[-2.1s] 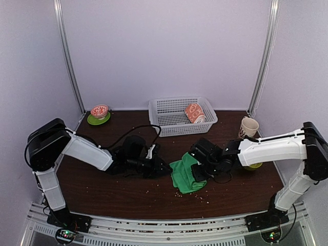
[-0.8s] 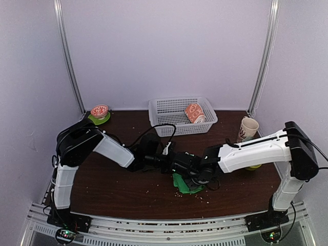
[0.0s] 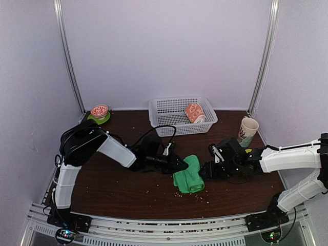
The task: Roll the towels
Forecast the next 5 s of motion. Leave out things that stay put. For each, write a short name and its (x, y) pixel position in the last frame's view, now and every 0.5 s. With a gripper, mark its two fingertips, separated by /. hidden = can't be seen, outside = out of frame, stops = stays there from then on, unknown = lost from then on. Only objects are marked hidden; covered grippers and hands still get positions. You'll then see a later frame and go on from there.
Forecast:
green towel: (189, 174) (186, 175) (185, 174) (183, 173) (183, 173) (183, 173) (183, 173) (183, 172) (182, 172) stops
robot's left gripper: (186, 168)/(188, 166) (184, 169)/(186, 168) (178, 170)/(181, 168) (170, 165)/(173, 164) (177, 164)/(180, 163) (182, 162)/(184, 160) (182, 164)/(184, 163) (180, 165)/(182, 163) (176, 167)/(178, 166) (170, 170)/(172, 169) (167, 166)/(169, 165)
robot's right gripper: (199, 174)/(207, 174) (189, 176)/(194, 177) (191, 175)/(192, 175) (189, 173)/(190, 173) (189, 173)/(190, 173) (189, 173)/(190, 172) (186, 172)/(193, 170) (191, 169)/(203, 169) (179, 169)/(193, 172) (179, 170)/(185, 171) (182, 171)/(188, 169)

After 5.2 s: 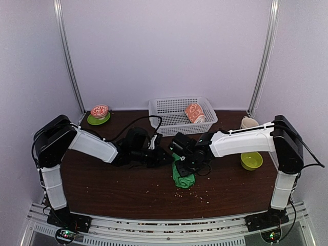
green towel: (182, 170) (182, 169) (182, 169) (181, 169) (181, 169) (183, 168) (195, 137) (198, 99) (191, 99) (187, 108) (186, 118)
robot's left gripper: (172, 161)/(174, 160) (182, 160)/(184, 159) (181, 159)/(182, 158) (178, 161)/(180, 159) (178, 161)/(180, 160) (174, 161)/(176, 160) (159, 137)/(162, 135) (147, 137)/(150, 136) (141, 130)/(145, 129) stops
robot's right gripper: (182, 171)/(188, 169) (180, 172)/(190, 168) (185, 167)/(200, 165) (175, 167)/(191, 168) (174, 171)/(187, 172) (179, 171)/(183, 171) (196, 134)/(200, 134) (198, 101)/(201, 101) (189, 98)/(193, 99) (185, 112)/(188, 112) (183, 124)/(186, 124)

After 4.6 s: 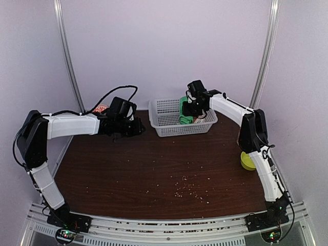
green towel: (186, 110) (186, 120) (188, 139) (184, 124) (184, 127) (182, 128) (183, 130) (187, 133) (189, 135) stops
white plastic basket: (182, 116) (183, 121) (185, 138) stops
orange patterned rolled towel: (195, 113) (198, 118) (200, 133) stops
robot's left gripper: (142, 131)/(145, 130) (141, 129)/(144, 128) (136, 131)/(140, 130) (133, 133)/(137, 132) (134, 135)/(137, 134) (135, 135)/(138, 134) (136, 137)/(140, 137) (137, 140)/(140, 139) stops
robot's right gripper: (184, 113)/(187, 114) (184, 124)/(187, 125) (186, 143)/(189, 143) (182, 120)/(185, 119) (183, 129)/(187, 128) (182, 128)/(185, 128) (181, 140)/(185, 139) (189, 136)/(192, 135) (186, 138)/(194, 136) (183, 132)/(196, 128) (183, 120)/(190, 119)

